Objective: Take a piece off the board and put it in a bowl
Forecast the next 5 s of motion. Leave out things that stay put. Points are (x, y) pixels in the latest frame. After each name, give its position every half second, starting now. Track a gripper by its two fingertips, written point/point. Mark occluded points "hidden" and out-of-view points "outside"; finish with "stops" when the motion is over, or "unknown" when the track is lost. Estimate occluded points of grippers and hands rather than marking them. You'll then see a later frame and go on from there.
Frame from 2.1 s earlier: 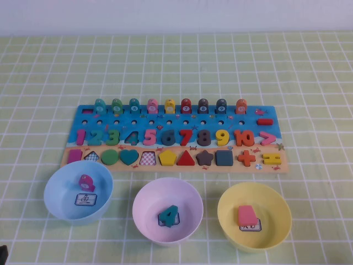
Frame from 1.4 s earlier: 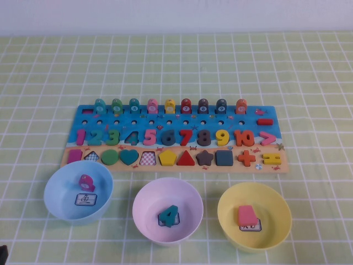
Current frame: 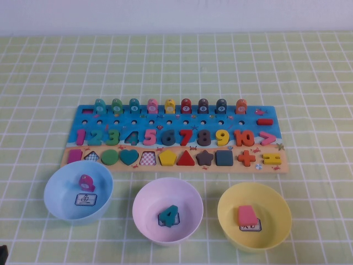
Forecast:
robot's right gripper: outside (343, 132)/(343, 132) (345, 135)/(345, 135) (303, 146)/(303, 146) (256, 116)/(256, 116) (227, 136)/(244, 121) (220, 132)/(237, 119) (214, 137)/(230, 125) (216, 143)/(230, 131) (216, 143)/(230, 131) (217, 144)/(228, 135)

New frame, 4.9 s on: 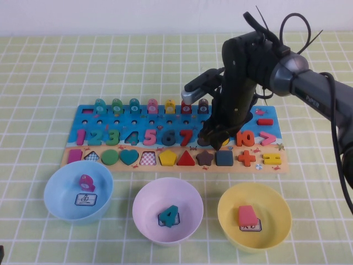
yellow number 9 piece: (222, 137) (217, 118) (198, 97) hidden hidden hidden hidden (189, 213) stops
robot's right gripper: (216, 145)/(230, 135) (211, 124)/(223, 115) (190, 101)/(203, 92) (124, 147)/(136, 134) (158, 176)/(169, 160) (168, 207)/(178, 191) (172, 214)/(182, 198) (170, 189)/(178, 179) (200, 147)/(200, 147) (282, 159)/(282, 159) outside

